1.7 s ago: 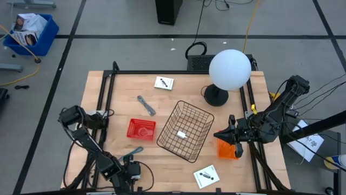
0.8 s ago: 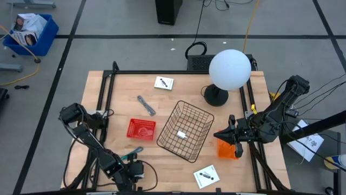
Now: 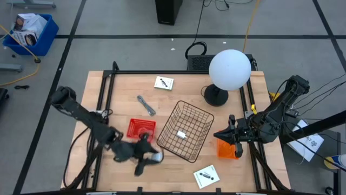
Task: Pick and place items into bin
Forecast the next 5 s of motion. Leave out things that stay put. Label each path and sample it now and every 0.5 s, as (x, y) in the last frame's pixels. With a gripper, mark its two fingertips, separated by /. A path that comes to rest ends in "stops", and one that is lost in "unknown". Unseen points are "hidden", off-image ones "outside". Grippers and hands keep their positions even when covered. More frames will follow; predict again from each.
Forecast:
white charger block: (157, 157) (171, 137) (179, 126) hidden (188, 130) stops
robot's left gripper: (161, 154)/(161, 162) (174, 124)/(174, 131) (183, 123)/(184, 130) (184, 126)/(184, 129) (181, 123)/(181, 125) (159, 140)/(159, 142) (137, 151)/(138, 154) (128, 143)/(131, 152) (131, 147)/(134, 155) (133, 148)/(135, 154) (137, 157)/(137, 158)
robot's right gripper: (214, 135)/(214, 135) (214, 135)/(214, 135) (213, 136)/(213, 136) (212, 137)/(212, 137) (212, 137)/(212, 137) (209, 135)/(209, 135) (202, 142)/(202, 140) (202, 145)/(201, 142) stops

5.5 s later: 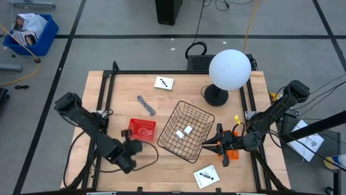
robot's left gripper: (138, 146)/(138, 147) (142, 124)/(142, 125) (139, 122)/(141, 127) (142, 121)/(143, 128) (143, 100)/(144, 105) (148, 94)/(149, 99) (145, 106)/(145, 110) (149, 103)/(148, 107) (147, 104)/(147, 105) (143, 103)/(143, 103) (141, 123)/(141, 124)
robot's right gripper: (202, 147)/(202, 144) (202, 147)/(202, 144) (202, 147)/(202, 144) (202, 147)/(202, 144) (202, 147)/(202, 144) (203, 153)/(203, 150) (207, 155)/(206, 152) stops

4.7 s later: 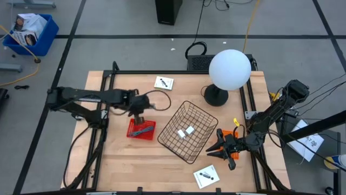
white charger block: (190, 131) (190, 131) (190, 131) (190, 131) (190, 131) (190, 130) (188, 129) (185, 129) (181, 129) (177, 129) (172, 123)
black wire basket: (188, 132) (188, 132) (188, 132) (188, 132) (188, 132) (188, 132) (186, 131) (184, 131) (182, 131) (180, 131) (180, 128)
robot's left gripper: (143, 108)/(143, 109) (142, 128)/(142, 129) (144, 127)/(144, 131) (149, 119)/(150, 123) (154, 114)/(155, 115) (156, 114)/(157, 114) (161, 120)/(162, 121) (163, 127)/(163, 127) (161, 126)/(161, 127) (157, 118)/(157, 119) (157, 121)/(158, 122)
robot's right gripper: (207, 154)/(206, 151) (207, 154)/(206, 151) (207, 154)/(206, 151) (207, 141)/(207, 141) (212, 141)/(212, 141) (214, 138)/(214, 138) (209, 130)/(209, 130) (202, 123)/(202, 123) (197, 121)/(197, 121) (203, 119)/(203, 119) (203, 123)/(203, 123)

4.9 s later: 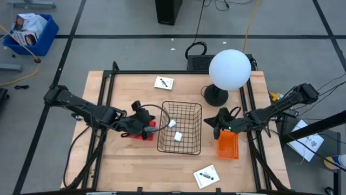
white charger block: (172, 123) (171, 123) (171, 123) (171, 123) (171, 123) (173, 122) (174, 120) (175, 119) stops
robot's left gripper: (156, 116)/(156, 117) (164, 135)/(164, 137) (166, 134)/(166, 136) (170, 137)/(170, 138) (175, 145)/(175, 146) (173, 170)/(173, 171) (176, 167)/(176, 168) (180, 155)/(180, 156) (188, 156)/(188, 158) (180, 178)/(180, 178) (185, 176)/(185, 177)
robot's right gripper: (204, 120)/(204, 120) (210, 149)/(210, 149) (207, 169)/(204, 160) (212, 188)/(207, 173) (215, 187)/(210, 173) (217, 183)/(214, 169) (218, 184)/(215, 170) (217, 182)/(214, 168) (217, 182)/(215, 169) (220, 183)/(219, 172) (219, 185)/(219, 183)

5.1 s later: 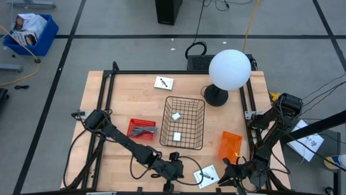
robot's left gripper: (184, 177)/(184, 177) (179, 177)/(179, 177) (172, 162)/(172, 165) (160, 152)/(159, 153) (158, 151)/(158, 153) (158, 151)/(158, 154) (158, 151)/(158, 154) (158, 151)/(158, 154) (158, 151)/(158, 153) (159, 151)/(158, 153) (166, 165)/(166, 167)
robot's right gripper: (219, 187)/(218, 185) (212, 184)/(210, 177) (208, 182)/(205, 173) (206, 176)/(203, 169) (208, 175)/(205, 168) (206, 167)/(206, 167) (204, 165)/(204, 165) (202, 177)/(202, 177) (203, 182)/(200, 173) (206, 186)/(201, 171) (207, 184)/(204, 175)

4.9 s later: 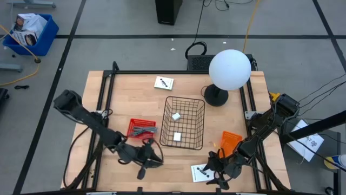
white charger block: (177, 136) (177, 136) (177, 136) (177, 136) (177, 136) (177, 136) (177, 135) (178, 133) (178, 131) stops
robot's left gripper: (164, 162)/(164, 164) (173, 171)/(172, 172) (160, 176)/(160, 177) (176, 185)/(176, 185) (184, 175)/(184, 175) (184, 175)/(184, 175) (190, 172)/(190, 172) (191, 170)/(191, 170) (191, 164)/(191, 165) (191, 168)/(191, 168) (188, 181)/(188, 181)
robot's right gripper: (207, 184)/(203, 172) (207, 189)/(206, 188) (214, 189)/(214, 189) (219, 183)/(219, 183) (223, 174)/(223, 174) (220, 172)/(220, 172) (215, 172)/(215, 172) (215, 170)/(215, 170) (221, 165)/(221, 165) (222, 162)/(222, 162) (218, 170)/(218, 170)

